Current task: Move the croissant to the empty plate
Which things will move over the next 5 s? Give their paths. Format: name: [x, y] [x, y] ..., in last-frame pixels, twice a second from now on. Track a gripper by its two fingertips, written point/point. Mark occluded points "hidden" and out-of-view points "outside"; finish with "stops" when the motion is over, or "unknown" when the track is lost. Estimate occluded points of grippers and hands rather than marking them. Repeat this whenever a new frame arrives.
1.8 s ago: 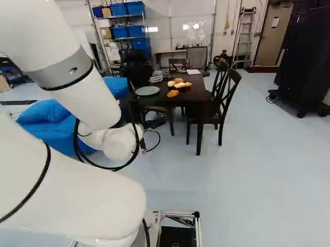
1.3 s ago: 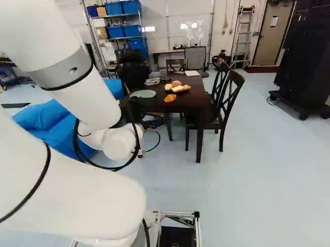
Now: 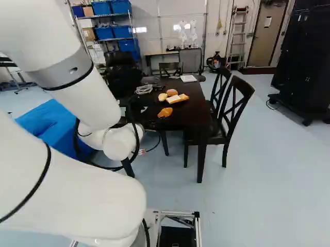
black two-finger gripper: [164, 118]/[145, 114] [165, 117]/[146, 114] [167, 115]/[149, 111] [171, 111]/[154, 108] [173, 108]/[157, 105] [175, 106]/[160, 104] [177, 106]/[162, 104] [177, 108]/[162, 105] [175, 110]/[160, 108] stops

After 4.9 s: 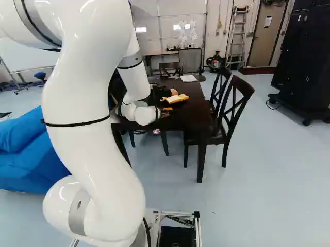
golden croissant: [165, 113] [165, 113] [165, 113] [165, 113] [165, 113] [164, 112] [163, 110] [161, 107] [159, 105] [156, 101] [151, 96]
black two-finger gripper: [175, 111]/[160, 109] [175, 111]/[160, 109] [175, 111]/[160, 109] [174, 111]/[160, 109] [172, 112]/[161, 110] [171, 112]/[162, 111] [169, 110]/[160, 108] [168, 107]/[159, 105] [165, 104]/[157, 103] [162, 100]/[153, 99] [157, 96]/[148, 94]

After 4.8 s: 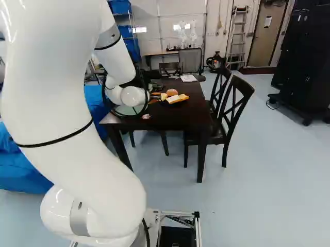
golden croissant: [153, 98] [148, 95] [143, 95] [138, 96] [133, 96] [130, 96] [130, 98] [131, 102] [132, 105] stops
black two-finger gripper: [159, 97]/[151, 96] [154, 94]/[145, 93] [149, 94]/[140, 93] [144, 95]/[135, 94] [139, 95]/[130, 94] [136, 95]/[127, 94] [136, 97]/[127, 96] [137, 100]/[128, 99] [138, 104]/[129, 103] [139, 105]/[129, 104] [140, 105]/[128, 104]

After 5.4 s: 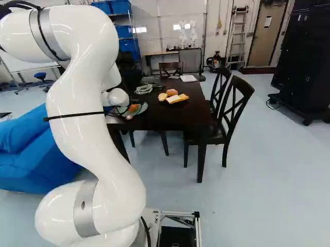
black two-finger gripper: [141, 105]/[127, 104] [142, 103]/[127, 102] [142, 101]/[127, 100] [144, 96]/[128, 95] [147, 91]/[131, 90] [149, 90]/[133, 88] [150, 90]/[134, 88] [150, 91]/[134, 89] [153, 94]/[137, 92] [156, 98]/[139, 96] [160, 104]/[142, 102]

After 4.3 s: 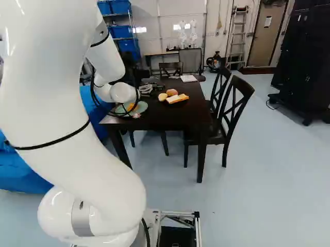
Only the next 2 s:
black two-finger gripper: [155, 96]/[138, 94] [158, 102]/[141, 99] [162, 108]/[144, 105] [163, 113]/[145, 110] [163, 117]/[144, 113]

